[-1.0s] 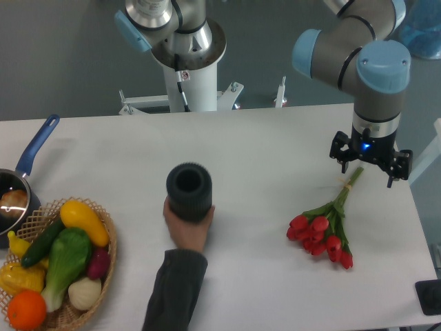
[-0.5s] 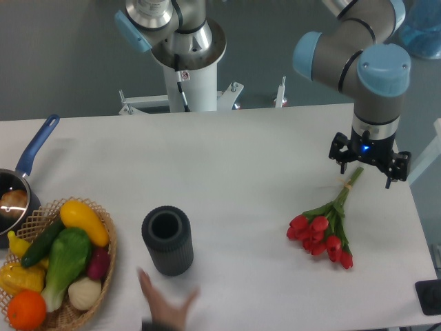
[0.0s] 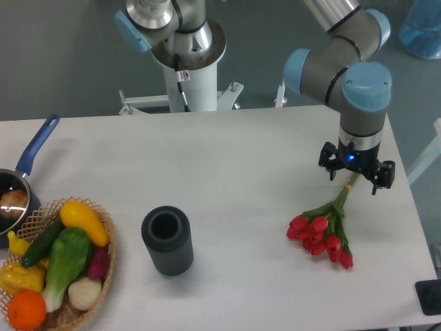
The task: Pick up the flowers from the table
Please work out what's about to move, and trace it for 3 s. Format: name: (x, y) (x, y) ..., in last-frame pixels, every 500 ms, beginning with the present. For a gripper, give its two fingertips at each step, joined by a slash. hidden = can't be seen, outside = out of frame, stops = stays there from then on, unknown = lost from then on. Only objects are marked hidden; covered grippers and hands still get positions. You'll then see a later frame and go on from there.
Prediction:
bunch of red tulips: (325, 227) (325, 227) (325, 227) (325, 227) (340, 225) (359, 223) (372, 222)
gripper: (371, 190)/(333, 178) (357, 202)/(324, 184) (354, 207)/(322, 191) (353, 212)/(321, 195) (340, 203)/(338, 202) (358, 198)/(358, 198) (385, 192)/(385, 192)

